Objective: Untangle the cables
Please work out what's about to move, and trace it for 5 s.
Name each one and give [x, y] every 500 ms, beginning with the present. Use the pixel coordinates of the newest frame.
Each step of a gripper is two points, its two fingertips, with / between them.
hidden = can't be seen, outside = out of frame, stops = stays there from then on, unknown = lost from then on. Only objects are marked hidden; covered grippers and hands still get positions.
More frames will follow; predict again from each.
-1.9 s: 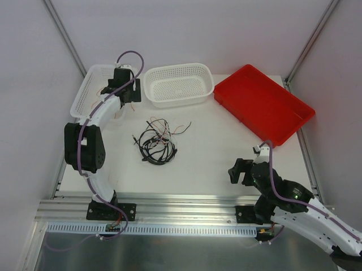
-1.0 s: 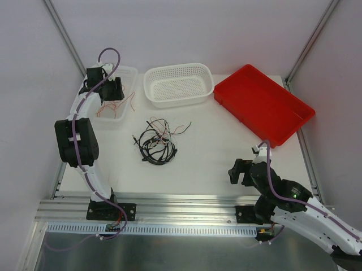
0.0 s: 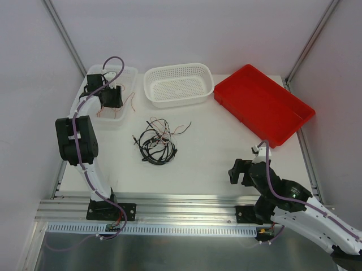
robot's left gripper: [115, 103]/[122, 104] [112, 103]/[120, 104] [113, 103]/[121, 104] [116, 108]/[124, 109] [120, 104]/[121, 104] [118, 102]/[118, 102] [92, 100]/[92, 99] [94, 103]/[94, 102] [91, 100]/[104, 89] [125, 119]/[142, 113] [150, 156]/[158, 155]
robot's right gripper: [230, 171]/[249, 171] [230, 171]/[249, 171] [230, 171]/[249, 171] [229, 171]/[248, 170] [228, 171]/[247, 170] [227, 171]/[247, 170] [228, 170]/[247, 169] [227, 171]/[246, 170] [225, 172]/[244, 170] [225, 171]/[244, 169] [217, 174]/[235, 171]

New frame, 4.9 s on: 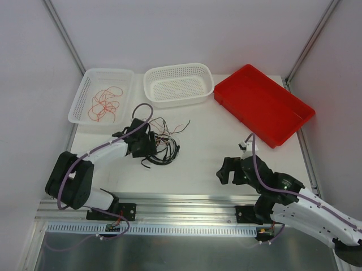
thin orange wire: [164, 133] [173, 142] [175, 147] [175, 148] [175, 148] [173, 145] [160, 134] [139, 114] [138, 97] [110, 84] [105, 93]
coiled black cable bundle: [161, 146] [177, 159] [183, 164] [183, 164] [183, 164] [183, 164] [182, 164] [192, 163] [205, 161] [210, 160] [210, 160]
thin white wire: [165, 140] [180, 151] [186, 155] [186, 155] [186, 155] [186, 155] [183, 155] [195, 154] [207, 153] [211, 152] [211, 152]
thin white wire: [164, 143] [181, 155] [187, 159] [187, 159] [187, 159] [187, 159] [185, 159] [196, 158] [208, 156] [212, 156] [212, 156]
thin white wire: [163, 146] [179, 157] [185, 160] [185, 160] [185, 160] [185, 160] [184, 160] [194, 160] [206, 158] [210, 158] [210, 158]
robot's left gripper: [146, 155]/[157, 153] [187, 175]/[200, 178] [168, 148]/[184, 154] [154, 141]/[162, 148] [157, 152]/[160, 155] [157, 142]/[158, 143] [148, 120]/[148, 120] [123, 101]/[124, 102] [114, 86]/[114, 86] [94, 60]/[95, 60] [91, 77]/[94, 76]
robot's right gripper: [218, 173]/[236, 171] [219, 171]/[237, 170] [220, 172]/[238, 171] [214, 173]/[232, 172] [209, 174]/[227, 172] [202, 171]/[220, 171] [197, 168]/[209, 168] [216, 165]/[216, 165] [234, 163]/[238, 164] [226, 162]/[245, 164] [226, 165]/[245, 166]

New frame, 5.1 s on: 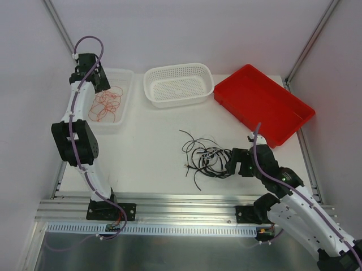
coiled black cable bundle: [210, 160] [207, 160] [197, 157] [193, 156] stops
thin white wire: [211, 152] [209, 152] [199, 149] [195, 150] [195, 151] [195, 151] [195, 151] [195, 151] [198, 144] [199, 121] [211, 95]
thin white wire: [212, 156] [210, 155] [200, 153] [196, 154] stops
thin white wire: [210, 158] [208, 157] [199, 155] [195, 156] stops
robot's left gripper: [88, 93]/[104, 88] [107, 110]/[127, 104] [123, 143]/[142, 142] [125, 142]/[144, 141] [126, 142]/[145, 142] [127, 143]/[146, 143] stops
robot's right gripper: [226, 166]/[245, 166] [223, 167]/[241, 168] [204, 174]/[221, 173] [187, 163]/[201, 158] [206, 149]/[211, 146] [203, 154]/[206, 151] [202, 151]/[204, 148] [201, 156]/[203, 154] [202, 152]/[202, 152] [212, 104]/[212, 104] [230, 89]/[230, 89]

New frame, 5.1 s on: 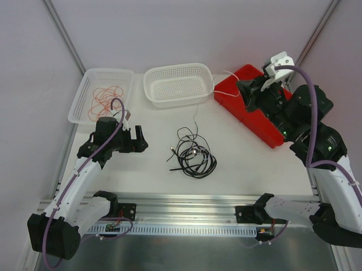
coiled black cable bundle: [194, 157] [194, 157] [194, 157] [194, 157] [194, 157] [194, 157] [194, 157] [194, 157] [195, 156] [200, 152] [204, 147]
thin white wire: [215, 91] [261, 102] [282, 94] [263, 97] [251, 98] stops
thin white wire: [196, 155] [196, 155] [196, 155] [196, 155] [196, 155] [196, 155] [196, 155] [196, 155] [198, 154] [203, 149] [208, 144]
thin white wire: [195, 157] [195, 157] [195, 157] [195, 157] [195, 157] [195, 157] [195, 157] [195, 157] [196, 156] [198, 153] [201, 151]
robot's right gripper: [239, 81]/[239, 81] [280, 56]/[280, 56] [305, 47]/[305, 47] [278, 67]/[278, 67] [253, 94]/[261, 97] [232, 104]/[245, 106] [203, 145]/[209, 143] [198, 156]/[203, 155] [203, 155]/[203, 155] [212, 100]/[212, 100] [209, 81]/[209, 81]

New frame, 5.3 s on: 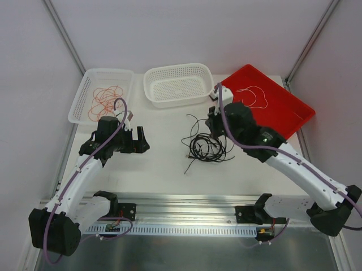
thin white wire: [210, 141] [210, 143] [210, 145] [210, 145] [207, 136] [202, 110] [218, 91] [256, 99] [271, 110] [269, 118] [267, 120]
robot's right gripper: [207, 121]/[207, 121] [226, 155]/[226, 155] [212, 137]/[220, 136] [202, 127]/[211, 128] [205, 120]/[205, 120] [203, 94]/[203, 94] [233, 74]/[233, 74] [269, 65]/[269, 65] [292, 82]/[292, 82] [269, 105]/[279, 112] [238, 111]/[253, 115]

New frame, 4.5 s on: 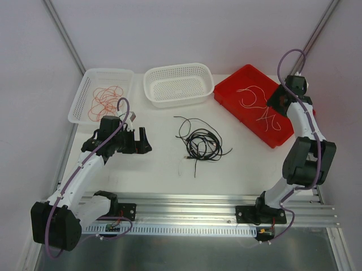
thin white wire: [197, 151] [197, 151] [197, 151] [197, 151] [201, 142] [205, 125] [220, 101] [251, 93] [269, 108] [274, 118] [275, 120]
robot's right gripper: [269, 105]/[279, 112] [238, 111]/[253, 115] [206, 137]/[217, 135] [203, 148]/[209, 146] [208, 141]/[208, 141] [208, 95]/[208, 95] [237, 72]/[237, 72] [271, 68]/[271, 68] [293, 93]/[293, 93] [278, 109]/[292, 119] [228, 125]/[240, 127]

